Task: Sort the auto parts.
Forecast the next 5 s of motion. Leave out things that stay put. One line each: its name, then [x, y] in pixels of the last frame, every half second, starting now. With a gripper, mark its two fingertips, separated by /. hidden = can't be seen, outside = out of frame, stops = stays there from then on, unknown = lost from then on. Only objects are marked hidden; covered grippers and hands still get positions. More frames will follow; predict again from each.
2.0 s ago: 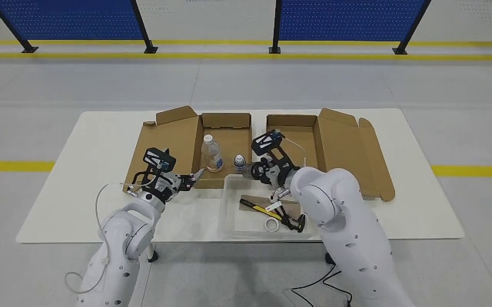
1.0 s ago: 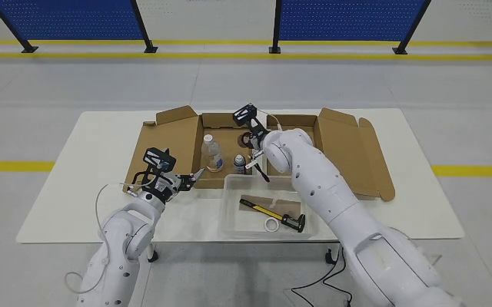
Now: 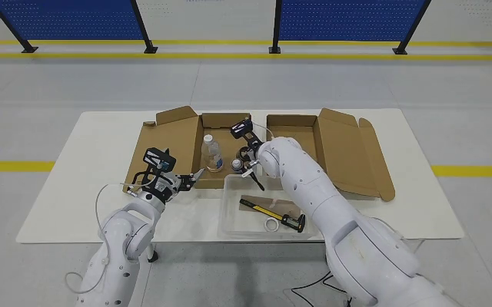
robot's right gripper: [245, 137]/[246, 137] [241, 142]/[248, 138] [233, 134]/[247, 126] [215, 115]/[250, 100] [222, 118]/[259, 103] [241, 148]/[279, 126] [251, 188]/[288, 165] [259, 205]/[294, 181] [267, 207]/[285, 194] [266, 211]/[278, 201] [266, 209]/[275, 202]

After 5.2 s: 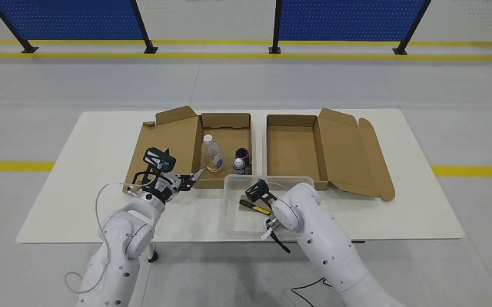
white tape roll: [271, 225] [268, 225] [263, 224] [260, 223] [260, 223] [258, 217] [260, 205] [263, 192] [270, 179] [288, 160] [302, 149]
robot's right gripper: [266, 208]/[274, 202] [262, 210]/[271, 202] [257, 208]/[265, 200] [256, 210]/[264, 202] [257, 209]/[262, 204] [258, 201]/[259, 200] [260, 189]/[261, 188] [262, 177]/[263, 176] [268, 163]/[269, 163] [289, 145]/[290, 144] [305, 127]/[306, 127]

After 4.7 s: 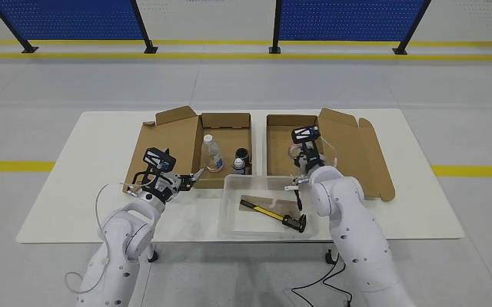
white tape roll: [295, 151] [306, 147] [310, 157] [311, 168] hidden hidden hidden [310, 177] stops
robot's right gripper: [297, 136]/[298, 136] [309, 127]/[310, 127] [311, 144]/[312, 144] [312, 155]/[313, 155] [307, 158]/[316, 156] [304, 148]/[314, 145] [287, 157]/[298, 150] [274, 188]/[282, 180] [277, 204]/[288, 190] [278, 212]/[289, 197] [282, 214]/[293, 199]

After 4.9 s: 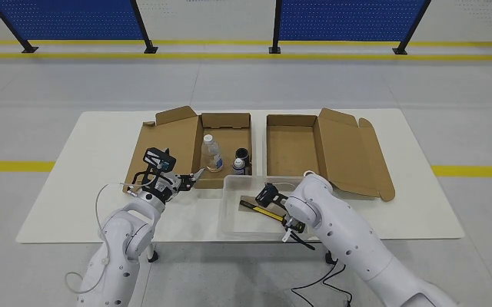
black and yellow caliper: [275, 216] [275, 216] [275, 216] [275, 216] [276, 215] [274, 212] [272, 207] [274, 196] [270, 182] [265, 174] [269, 150]
robot's right gripper: [281, 213]/[292, 199] [281, 215]/[292, 200] [279, 214]/[291, 199] [279, 215]/[290, 201] [280, 214]/[288, 204] [279, 210]/[285, 202] [277, 206]/[284, 198] [279, 198]/[286, 189] [276, 180]/[284, 173] [266, 176]/[274, 168] [270, 154]/[280, 148]

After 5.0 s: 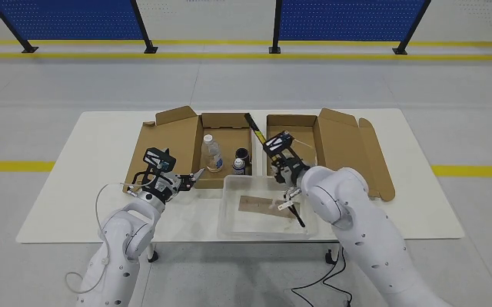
black and yellow caliper: [269, 150] [292, 131] [299, 138] [297, 146] [293, 150] [291, 153] [291, 155] stops
robot's right gripper: [270, 154]/[280, 148] [286, 130]/[297, 128] [292, 132]/[302, 134] [288, 143]/[297, 145] [282, 147]/[295, 149] [280, 141]/[297, 145] [274, 120]/[308, 124] [286, 128]/[325, 131] [295, 140]/[336, 142] stops

